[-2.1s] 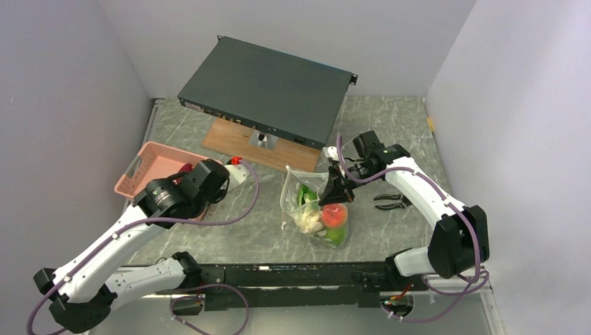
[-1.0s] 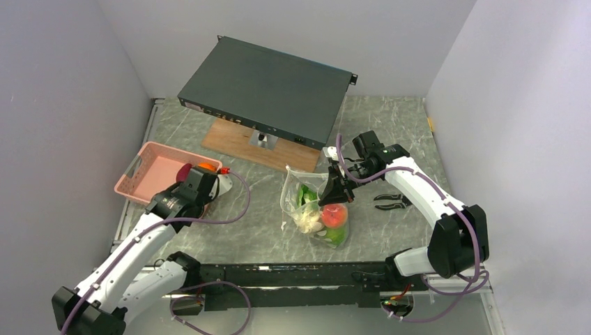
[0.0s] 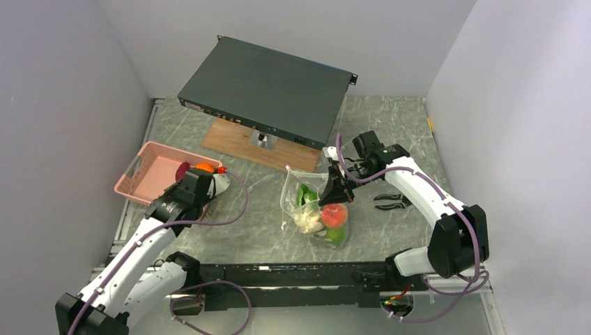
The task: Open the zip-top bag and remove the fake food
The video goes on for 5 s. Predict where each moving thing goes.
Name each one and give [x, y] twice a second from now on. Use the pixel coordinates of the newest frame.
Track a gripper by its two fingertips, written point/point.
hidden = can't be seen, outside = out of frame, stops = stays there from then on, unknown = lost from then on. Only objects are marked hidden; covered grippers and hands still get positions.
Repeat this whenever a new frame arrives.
robot's left gripper: [174, 188]/[184, 200] [175, 163]/[201, 178] [216, 158]/[242, 167] [269, 173]/[281, 176] [296, 191]/[302, 193] [298, 196]/[305, 197] [290, 197]/[302, 198] [288, 200]/[296, 201] [294, 199]/[294, 199] stops
robot's right gripper: [319, 204]/[319, 203] [319, 204]/[319, 203] [320, 206]/[320, 205] [321, 207]/[320, 206] [321, 207]/[321, 206] [319, 208]/[319, 208] [313, 217]/[313, 217] [312, 219]/[312, 219] [311, 217]/[311, 216] [311, 211]/[310, 211] [314, 217]/[312, 214]

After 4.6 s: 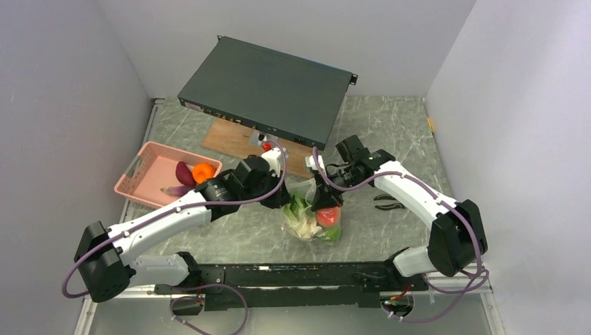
clear zip-top bag: [312, 213] [310, 215] [308, 217] [308, 218] [308, 219] [306, 212] [301, 217] [297, 222] stops
orange-red fake peach: [328, 215] [325, 222] [322, 228] [319, 238] [319, 239] [312, 234] [307, 239] [302, 243] [297, 244] stops
light green fake lime: [331, 233] [323, 241] [315, 248] [308, 253] [304, 254] [293, 247] [289, 250] [285, 253] [279, 247] stops
dark green fake vegetable: hidden hidden [310, 213] [311, 220] [313, 221] [311, 216] [310, 220] [310, 226] [312, 231] stops
robot's left gripper: [291, 199]/[291, 199] [291, 195]/[291, 195] [291, 198]/[291, 198] [298, 196]/[298, 196] [301, 198]/[301, 198] [297, 194]/[297, 194] [300, 191]/[300, 191] [298, 203]/[298, 203] [302, 197]/[302, 197] [300, 195]/[300, 195] [284, 185]/[294, 195]
robot's right gripper: [311, 209]/[311, 209] [317, 221]/[313, 215] [326, 218]/[318, 201] [315, 197]/[312, 180] [309, 186]/[309, 186] [313, 177]/[313, 177] [309, 185]/[309, 183] [320, 204]/[315, 187] [309, 202]/[305, 190] [304, 198]/[303, 198] [303, 198]/[303, 197]

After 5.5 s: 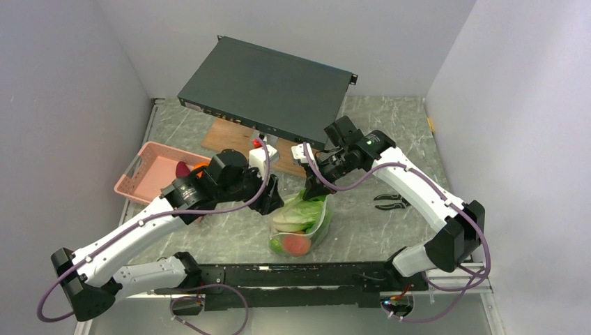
orange-red fake peach: [295, 243] [293, 234] [297, 229] [300, 234] [300, 234] [300, 234] [299, 234] [301, 232] [303, 230] [305, 229] [308, 231]
dark green fake vegetable: [317, 230] [315, 223] [317, 221] [319, 225] [319, 225] [319, 225] [319, 225] [320, 222] [321, 219] stops
robot's left gripper: [272, 193]/[283, 203] [278, 198]/[278, 198] [277, 200]/[277, 200] [279, 206]/[279, 206] [279, 205]/[279, 205] [278, 204]/[278, 204] [278, 204]/[278, 204] [279, 202]/[279, 202] [280, 203]/[280, 203] [279, 203]/[279, 203] [271, 204]/[271, 204]
robot's right gripper: [303, 198]/[303, 198] [305, 193]/[305, 192] [306, 201]/[306, 200] [309, 207]/[305, 198] [303, 211]/[299, 201] [300, 212]/[291, 193] [299, 227]/[289, 209] [298, 216]/[291, 197] [298, 214]/[291, 194] [297, 214]/[292, 196] [298, 205]/[297, 203]

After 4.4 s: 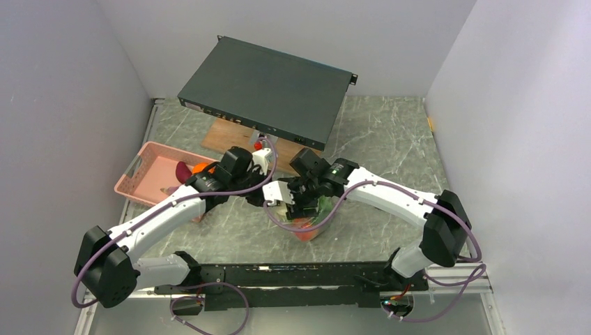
clear zip-top bag: [306, 214] [307, 216] [308, 216] [310, 210] [311, 204] stops
fake napa cabbage: [303, 206] [303, 206] [302, 205] [299, 201] [296, 198] [295, 197] [296, 199] [299, 201] [301, 203] [300, 202] [289, 194]
orange-red fake peach: [305, 229] [308, 231] [311, 231] [314, 226] [317, 222] [319, 220] [319, 220] [319, 221] [319, 222] [318, 222] [314, 220]
robot's left gripper: [279, 203]/[279, 203] [271, 204]/[271, 204] [268, 203]/[268, 203] [275, 194]/[275, 194] [281, 196]/[281, 196] [264, 192]/[279, 193] [244, 175]/[264, 182] [266, 186]/[278, 197] [276, 192]/[286, 203] [279, 195]/[281, 197] [266, 190]/[270, 194]
robot's right gripper: [297, 215]/[292, 195] [297, 204]/[296, 203] [299, 201]/[299, 200] [293, 180]/[292, 179] [291, 192]/[290, 191] [291, 190]/[290, 189] [293, 193]/[292, 191] [293, 193]/[292, 191] [295, 195]/[294, 194] [295, 195]/[294, 193] [296, 200]/[287, 182]

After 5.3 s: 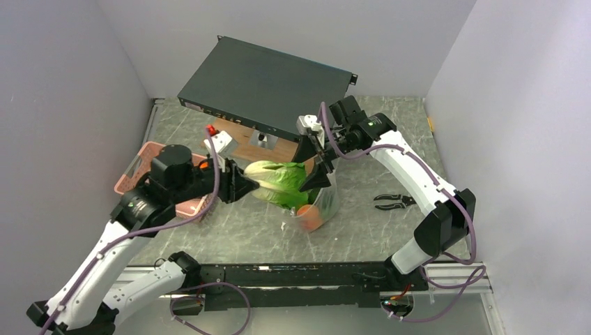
fake napa cabbage: [277, 182] [225, 170] [173, 158] [142, 157] [141, 164] [143, 171] stops
robot's left gripper: [252, 177]/[258, 183] [211, 168]/[219, 174] [173, 158]/[184, 162] [146, 157]/[156, 158] [150, 161]/[159, 161] [152, 170]/[181, 166] [165, 160]/[196, 156] [206, 159]/[229, 159] [257, 172]/[273, 182] [289, 190]/[299, 199] [297, 194]/[306, 203]
robot's right gripper: [298, 190]/[289, 167] [300, 188]/[291, 166] [302, 192]/[292, 169] [302, 194]/[293, 171] [303, 194]/[293, 171] [303, 195]/[294, 172] [305, 197]/[294, 174] [307, 200]/[296, 177] [310, 201]/[300, 177] [316, 195]/[310, 173] [316, 195]/[311, 174]

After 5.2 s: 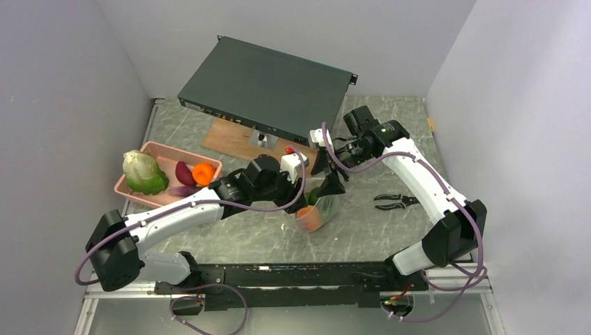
orange-red fake peach: [308, 218] [310, 219] [311, 219] [311, 217] [311, 215] [311, 213] [309, 209] [306, 205] [299, 199] [285, 185] [268, 168]
robot's left gripper: [299, 195]/[308, 204] [298, 204]/[311, 217] [303, 206]/[315, 219] [303, 208]/[316, 223] [303, 208]/[316, 223] [302, 205]/[312, 217] [302, 200]/[312, 214] [297, 199]/[307, 214] [291, 194]/[302, 209] [279, 181]/[292, 194] [251, 165]/[267, 167]
robot's right gripper: [316, 195]/[311, 175] [316, 196]/[312, 176] [317, 197]/[312, 177] [317, 196]/[313, 176] [319, 197]/[315, 177] [322, 193]/[318, 172] stops

